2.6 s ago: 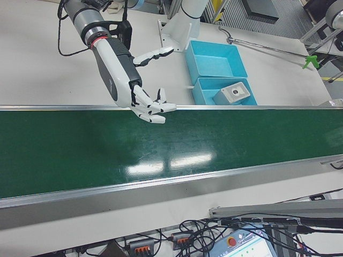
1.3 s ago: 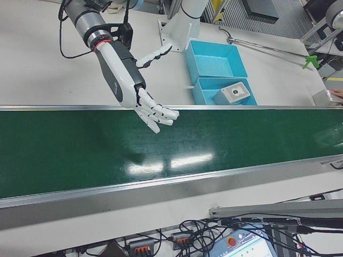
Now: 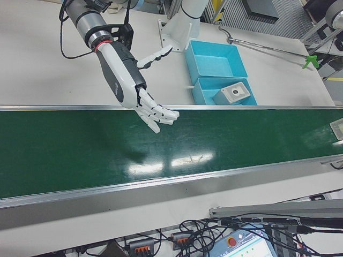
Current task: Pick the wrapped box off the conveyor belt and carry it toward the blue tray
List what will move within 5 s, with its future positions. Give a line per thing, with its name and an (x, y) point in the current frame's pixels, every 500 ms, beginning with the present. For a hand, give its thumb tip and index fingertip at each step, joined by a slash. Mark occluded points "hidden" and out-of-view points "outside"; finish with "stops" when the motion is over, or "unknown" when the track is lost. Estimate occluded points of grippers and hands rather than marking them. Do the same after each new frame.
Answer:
plastic-wrapped beige box: (339, 129) (337, 129) (334, 128) (332, 127) (330, 127) (327, 126) (323, 126) (319, 126) (314, 126) (309, 126) (302, 127)
white five-fingered robot hand: (172, 47)/(178, 114) (172, 48)/(178, 114) (172, 49)/(178, 115) (171, 49)/(178, 116) (171, 50)/(177, 117) (173, 52)/(179, 118) (177, 57)/(183, 117) (182, 62)/(187, 116) (187, 68)/(191, 114) (191, 74)/(195, 112) (195, 69)/(206, 115)

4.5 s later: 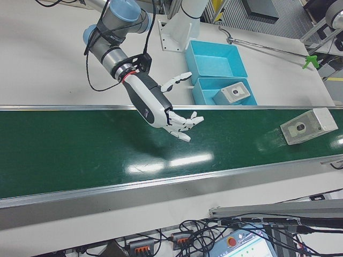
plastic-wrapped beige box: (309, 126) (302, 127) (296, 127) (289, 127) (282, 128) (275, 128) (267, 128) (260, 128) (252, 128) (245, 128) (243, 124)
white five-fingered robot hand: (191, 74)/(195, 112) (196, 69)/(206, 115) (203, 77)/(214, 128) (211, 86)/(223, 141) (217, 92)/(229, 150) (220, 94)/(231, 150) (221, 95)/(233, 150) (221, 96)/(232, 150) (225, 99)/(237, 151) (231, 102)/(244, 153) (235, 104)/(247, 146)

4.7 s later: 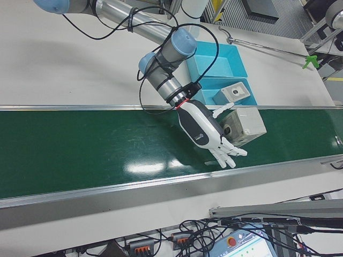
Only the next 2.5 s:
plastic-wrapped beige box: (242, 127) (244, 121) (250, 110) (253, 96) (251, 82) (249, 73)
white five-fingered robot hand: (234, 104)/(247, 154) (235, 104)/(247, 140) (247, 93)/(253, 128) (253, 78)/(259, 115) (248, 66)/(260, 102) (245, 58)/(261, 93)

